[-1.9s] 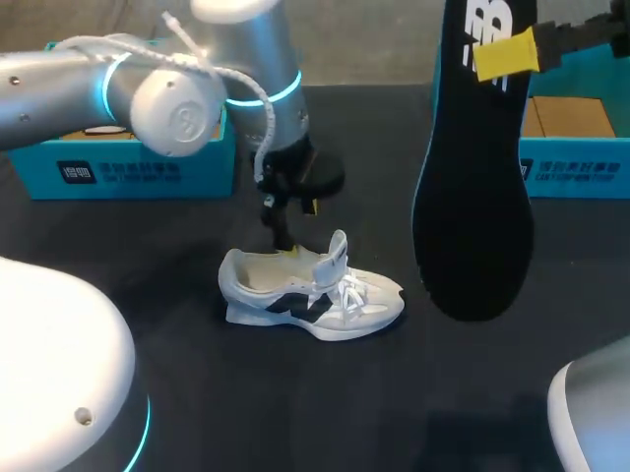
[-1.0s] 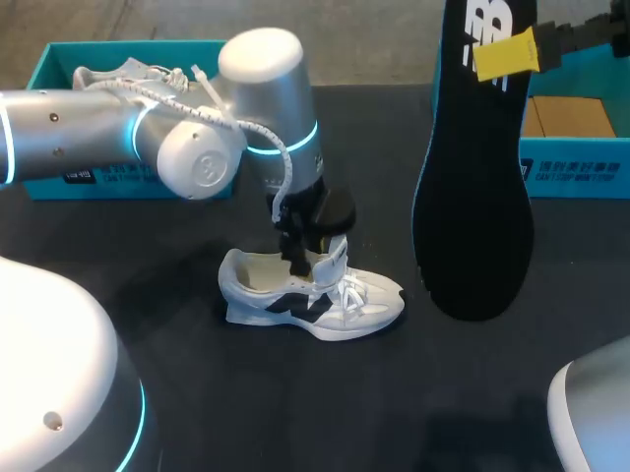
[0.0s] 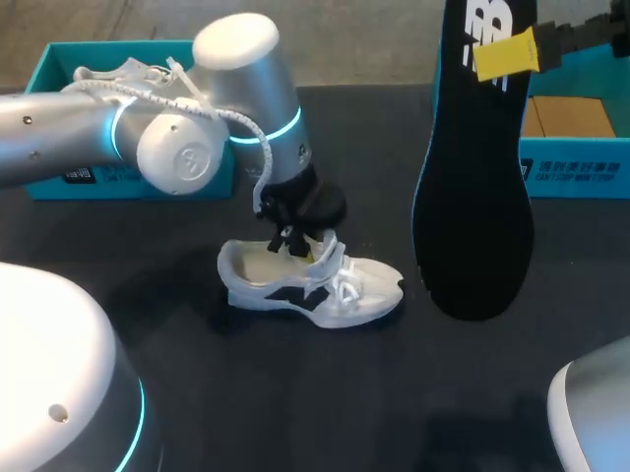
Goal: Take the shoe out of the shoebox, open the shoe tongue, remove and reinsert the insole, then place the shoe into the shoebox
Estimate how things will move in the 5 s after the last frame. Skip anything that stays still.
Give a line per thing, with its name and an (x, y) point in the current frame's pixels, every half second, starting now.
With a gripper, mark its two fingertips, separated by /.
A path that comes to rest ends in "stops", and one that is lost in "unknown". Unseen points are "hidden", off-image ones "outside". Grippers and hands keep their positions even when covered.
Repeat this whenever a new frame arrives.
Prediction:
white sneaker: (309, 281) (303, 280) (297, 278) (295, 280) (304, 295) (307, 305) (304, 310) stops
robot's left gripper: (310, 258)/(309, 260) (296, 243)/(295, 244) (289, 242)/(287, 243) (303, 262)/(301, 262) (313, 280)/(311, 280) (317, 291)/(315, 291) (313, 297)/(311, 297) (314, 295)/(312, 295) (313, 292)/(311, 291) (321, 297)/(312, 295) (348, 288)/(300, 282)

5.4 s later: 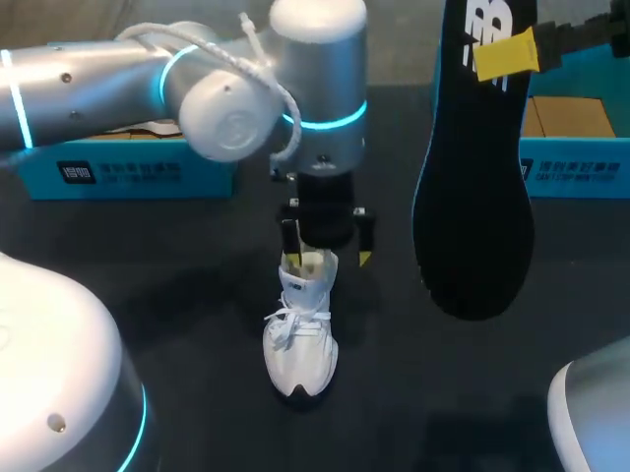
black and blue insole: (478, 150) (478, 150) (478, 150) (478, 150) (478, 150) (478, 150) (478, 150) (470, 146) (433, 120) (418, 103) (414, 102)
robot's left gripper: (356, 261)/(301, 263) (351, 219)/(297, 234) (321, 186)/(272, 214) (311, 170)/(278, 209) (299, 149)/(284, 195) (288, 136)/(283, 181) (291, 134)/(291, 177) stops
robot's right gripper: (477, 68)/(477, 69) (477, 69)/(477, 69) (477, 69)/(477, 69) (477, 69)/(477, 69) (477, 69)/(477, 69) (477, 69)/(477, 69) (477, 69)/(477, 69) (474, 71)/(474, 71) (420, 31)/(420, 32) (418, 14)/(418, 15) (416, 16)/(416, 17)

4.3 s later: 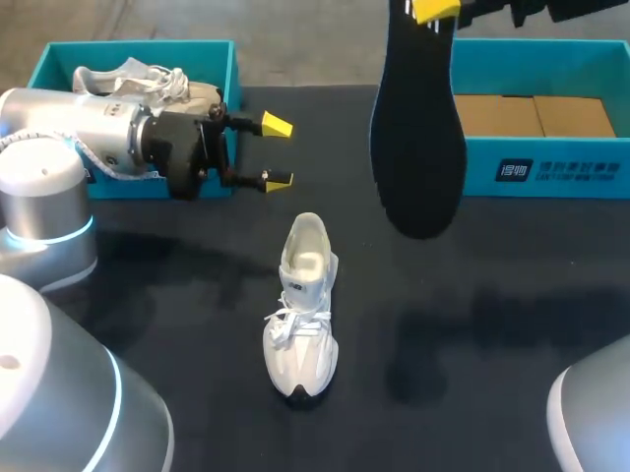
black and blue insole: (418, 104) (416, 100) (410, 105) (405, 119) (401, 133) (400, 143) (385, 149) (365, 151) (350, 148) (340, 148) (335, 154)
robot's right gripper: (416, 16)/(416, 17) (416, 16)/(416, 17) (415, 13)/(415, 14) (409, 51)/(409, 53) (410, 71)/(410, 73) (410, 75)/(410, 76) (397, 96)/(397, 98) (364, 87)/(365, 88) (353, 85)/(353, 87) (339, 89)/(339, 90) (337, 108)/(337, 110)

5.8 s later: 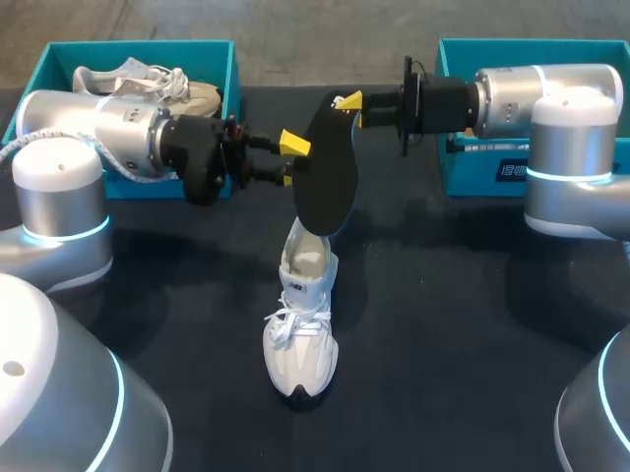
black and blue insole: (328, 164) (329, 160) (330, 157) (332, 154) (318, 146) (288, 144) (280, 136) (271, 129) (267, 129) stops
robot's left gripper: (308, 149)/(309, 172) (316, 154)/(317, 165) (323, 156)/(323, 159) (324, 154)/(324, 157) (310, 146)/(309, 148) (282, 141)/(282, 143) (270, 146)/(270, 149) (244, 116)/(243, 120) (253, 120)/(253, 124) (257, 117)/(256, 120) (257, 117)/(256, 120)
robot's right gripper: (336, 107)/(336, 109) (336, 107)/(336, 109) (337, 107)/(337, 109) (337, 91)/(337, 120) (346, 76)/(345, 133) (370, 87)/(367, 145) (380, 93)/(377, 153) stops

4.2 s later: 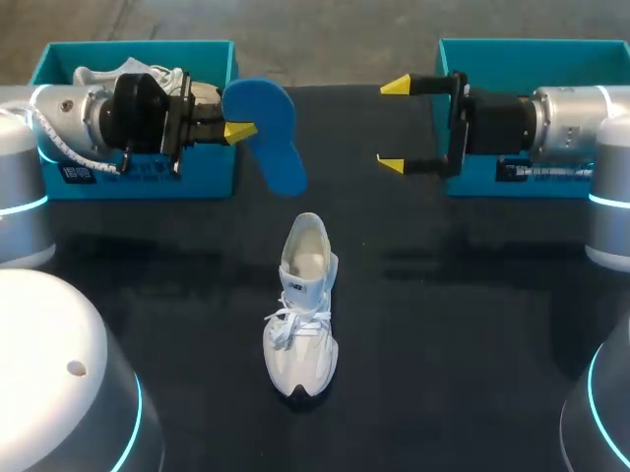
black and blue insole: (267, 132) (270, 132) (263, 133) (256, 135) (256, 140) (260, 148) (273, 152) stops
robot's left gripper: (255, 120)/(254, 124) (258, 119)/(258, 122) (253, 115)/(252, 118) (241, 114)/(240, 114) (246, 115)/(246, 113) (254, 117)/(254, 114) (268, 120)/(267, 117) stops
robot's right gripper: (380, 94)/(377, 153) (380, 94)/(377, 153) (380, 94)/(377, 153) (380, 94)/(377, 153) (380, 94)/(377, 153) (380, 94)/(377, 153) (380, 94)/(377, 153) (379, 94)/(377, 153) (360, 39)/(380, 104) outside/(372, 46) outside/(354, 16)

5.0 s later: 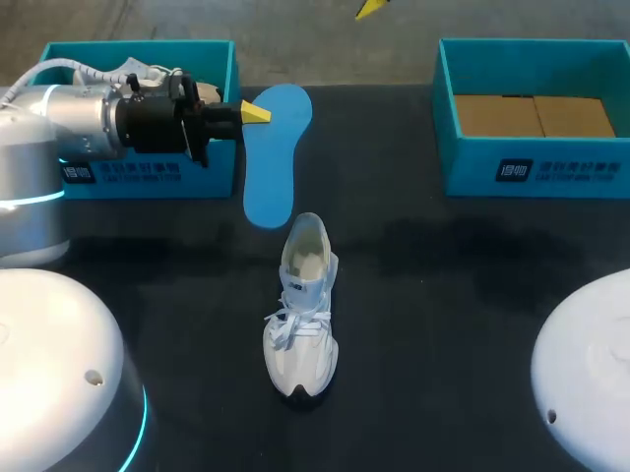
robot's right gripper: outside/(354, 16) outside/(326, 12) (226, 27)/(296, 28) (222, 26)/(294, 29) (258, 36)/(330, 47) (285, 42)/(356, 66) (304, 58)/(368, 90) (314, 64)/(366, 105) (322, 69)/(360, 114) (334, 90)/(361, 128) (351, 98)/(367, 138)

